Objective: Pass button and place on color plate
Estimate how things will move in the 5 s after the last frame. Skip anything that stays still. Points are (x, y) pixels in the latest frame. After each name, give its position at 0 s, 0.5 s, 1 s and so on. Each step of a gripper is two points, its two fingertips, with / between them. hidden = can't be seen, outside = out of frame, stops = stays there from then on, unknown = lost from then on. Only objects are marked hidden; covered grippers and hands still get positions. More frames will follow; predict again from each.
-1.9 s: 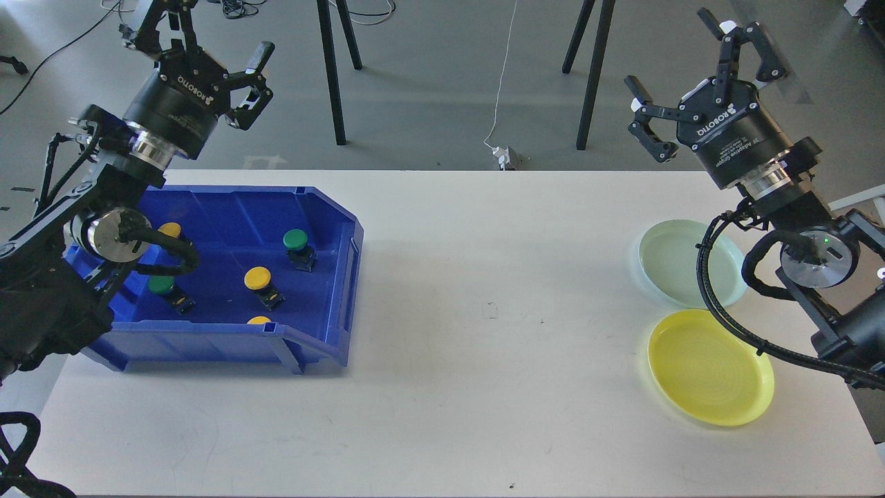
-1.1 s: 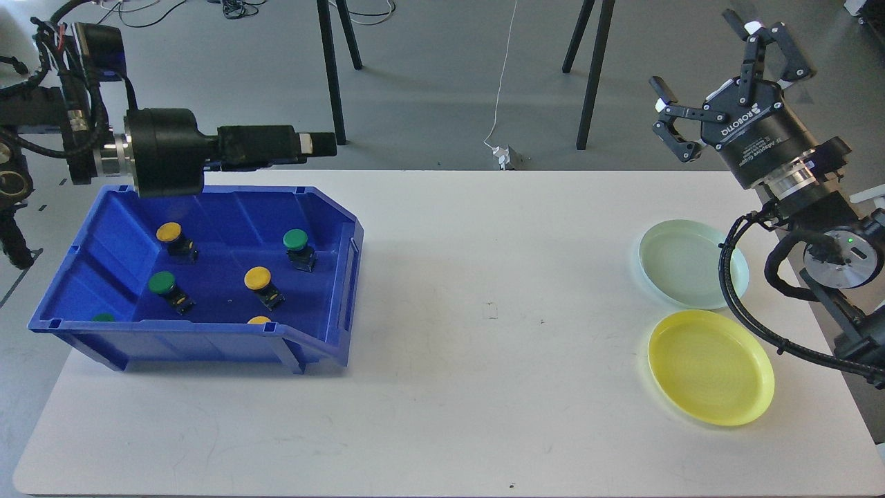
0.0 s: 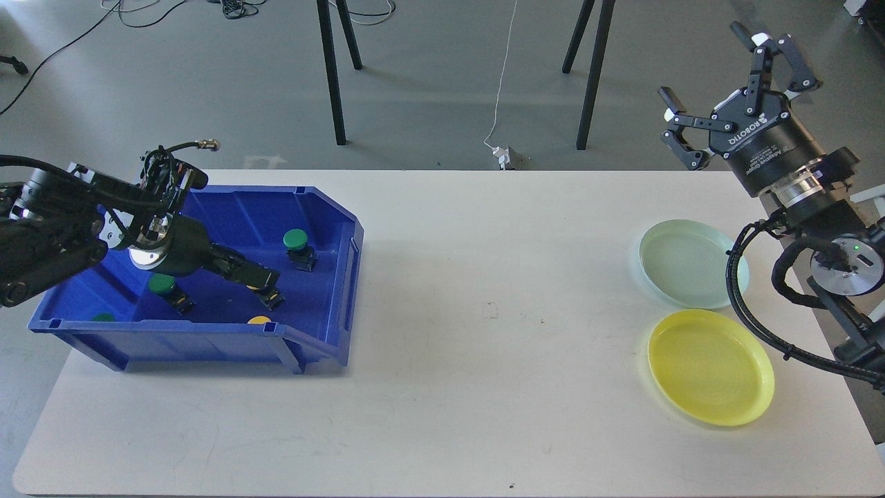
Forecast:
yellow push button: (263, 288) (263, 290) (263, 293) (263, 296) (265, 261) (269, 213) (309, 125) (435, 130) (490, 140) stops
robot's left gripper: (266, 278)/(225, 260) (282, 284)/(242, 268) (282, 291)/(248, 278) (280, 288)/(245, 274) (274, 296)/(251, 287) (261, 290)/(260, 289) (293, 117)/(293, 118) (469, 136)/(469, 138) (478, 140)/(477, 142) stops
robot's right gripper: (733, 26)/(666, 85) (734, 34)/(667, 93) (744, 41)/(677, 98) (748, 43)/(680, 100) (747, 47)/(680, 103) (747, 52)/(681, 108) (828, 21)/(747, 76) (729, 97)/(677, 150) (596, 114)/(558, 167) (535, 107)/(506, 153) (511, 107)/(490, 146)

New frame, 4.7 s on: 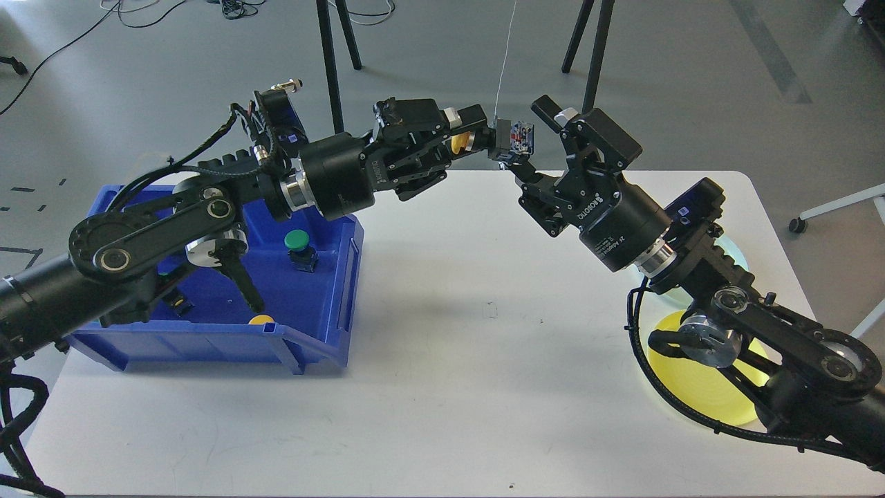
yellow push button: (492, 140) (492, 140) (494, 149) (579, 212) (719, 319) (742, 372) (719, 372) stops
robot's left gripper: (479, 138)/(479, 140) (479, 137)/(479, 140) (473, 119)/(470, 162) (470, 108)/(468, 155) (469, 111)/(468, 158) (461, 111)/(459, 158) (269, 160)/(238, 163) (178, 270)/(135, 257) (176, 288)/(132, 279) (181, 292)/(139, 284) (179, 295)/(149, 290)
robot's right gripper: (530, 106)/(505, 147) (500, 117)/(485, 145) (494, 129)/(494, 129) (574, 176)/(574, 176) (742, 341)/(741, 342) (780, 356)/(743, 379) (788, 239)/(727, 274) (798, 96)/(731, 145) (800, 97)/(732, 145) (800, 104)/(731, 151) (796, 115)/(729, 160)

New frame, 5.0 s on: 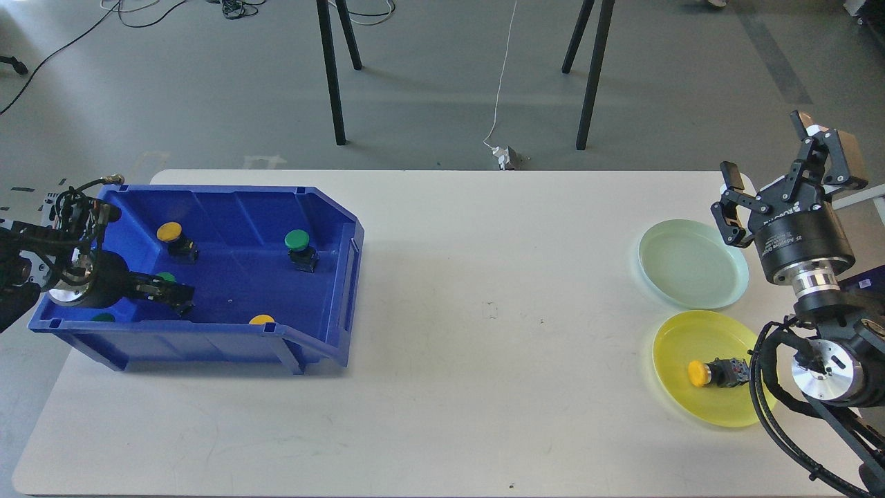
green push button: (174, 292) (180, 292) (241, 267) (348, 226) (454, 185) (477, 174) (476, 172) (474, 169) (473, 170) (529, 185) (698, 222)
robot's left gripper: (178, 295)/(149, 290) (169, 293)/(166, 293) (172, 246)/(170, 246) (312, 160)/(311, 161) (455, 176)/(454, 177) (456, 176)/(455, 177) (455, 173)/(454, 174) (453, 171)/(452, 172) (453, 167)/(449, 171) (453, 151)/(437, 175) (453, 149)/(436, 174)
robot's right gripper: (796, 115)/(728, 160) (799, 120)/(732, 165) (803, 120)/(735, 165) (800, 128)/(735, 175) (677, 180)/(628, 235) (575, 160)/(535, 219) (532, 147)/(493, 204) (485, 150)/(468, 179) (478, 164)/(478, 165) (502, 162)/(501, 163) (711, 237)/(711, 237)

